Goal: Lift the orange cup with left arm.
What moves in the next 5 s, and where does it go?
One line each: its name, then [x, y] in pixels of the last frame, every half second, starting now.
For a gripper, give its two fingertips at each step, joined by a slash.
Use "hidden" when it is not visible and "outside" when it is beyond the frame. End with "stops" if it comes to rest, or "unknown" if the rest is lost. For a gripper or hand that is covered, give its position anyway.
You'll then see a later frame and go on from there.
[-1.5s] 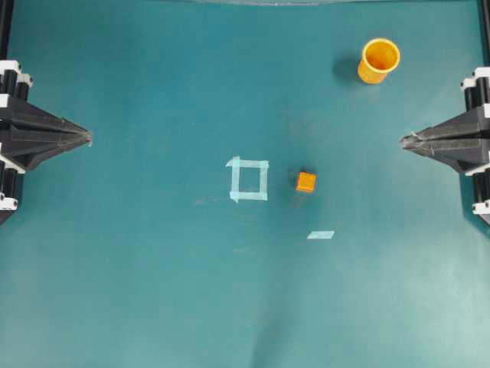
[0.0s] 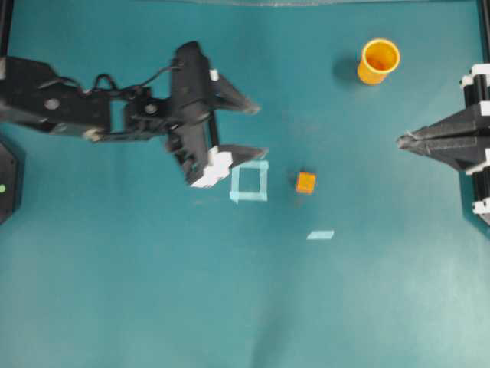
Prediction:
left gripper: [260, 109]/[268, 151] [289, 98]/[299, 138] [325, 94]/[336, 131] [354, 94]/[366, 131] [342, 97]/[354, 135] [331, 101]/[342, 139] [321, 104]/[332, 143] [348, 84]/[362, 119] [363, 75]/[378, 108] [362, 56]/[382, 87] [365, 51]/[385, 81]
right gripper: [397, 140]/[397, 144] [393, 141]/[393, 145] [390, 143]/[390, 146] [389, 143]/[389, 147] [387, 145]/[387, 149] [386, 146]/[386, 150] [384, 147]/[384, 151] stops

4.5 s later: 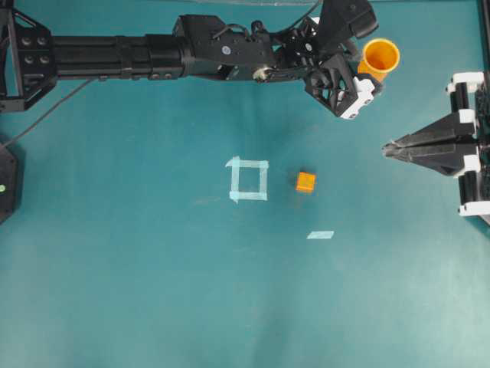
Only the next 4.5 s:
orange cup: [378, 61] [378, 61] [378, 61] [378, 61] [381, 62] [382, 63] [384, 62] [387, 59] [391, 61] [407, 45]
left gripper: [362, 57]/[382, 87] [365, 51]/[385, 81] [366, 49]/[387, 78] [359, 46]/[380, 72] [363, 56]/[384, 81] [365, 60]/[385, 84] [369, 55]/[390, 78] [374, 52]/[395, 74] [377, 54]/[398, 77] [391, 39]/[413, 61]

